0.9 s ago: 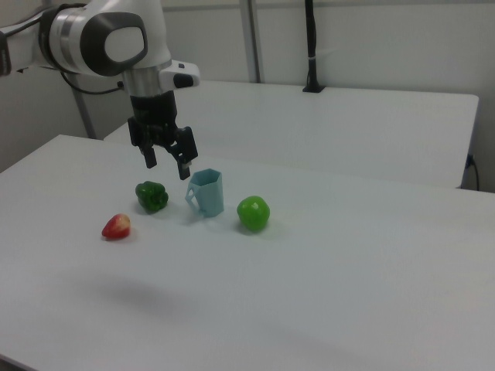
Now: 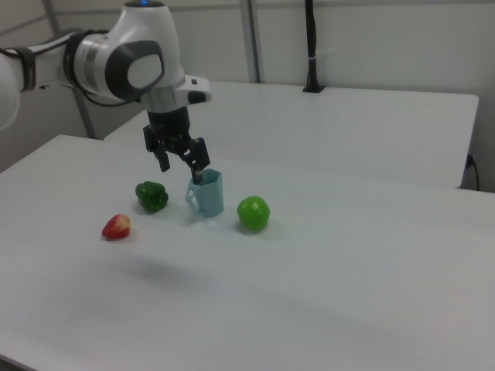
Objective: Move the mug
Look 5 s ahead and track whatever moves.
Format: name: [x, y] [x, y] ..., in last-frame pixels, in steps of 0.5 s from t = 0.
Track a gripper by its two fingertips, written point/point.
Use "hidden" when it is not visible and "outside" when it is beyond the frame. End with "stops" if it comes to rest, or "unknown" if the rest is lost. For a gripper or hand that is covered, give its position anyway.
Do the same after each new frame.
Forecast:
light blue mug: [206, 192] [206, 192] [206, 192] [206, 192] [206, 192] [205, 190] [203, 184] [202, 179] [194, 187] [184, 205] [184, 215]
gripper: [198, 183]/[168, 172] [202, 195]/[174, 185] [204, 200]/[178, 190] [203, 205]/[178, 195] [203, 205]/[181, 196] [200, 207]/[187, 203] [197, 206]/[190, 203] [196, 194]/[190, 191] [179, 198]/[172, 195] [171, 226]/[164, 222] [171, 247]/[164, 243]

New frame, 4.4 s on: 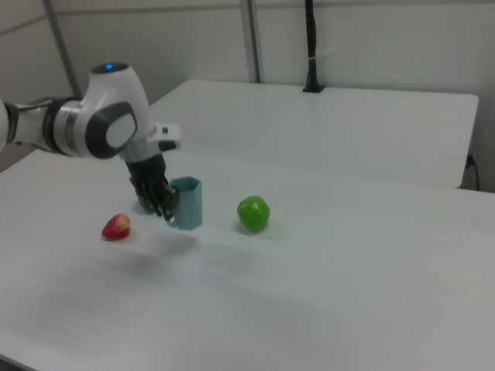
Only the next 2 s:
light blue mug: [184, 203] [184, 213] [184, 223] [183, 233] [183, 233]
gripper: [171, 219]/[163, 216] [171, 247]/[164, 243] [174, 254]/[155, 244] [186, 215]/[161, 202] [193, 182]/[165, 170]

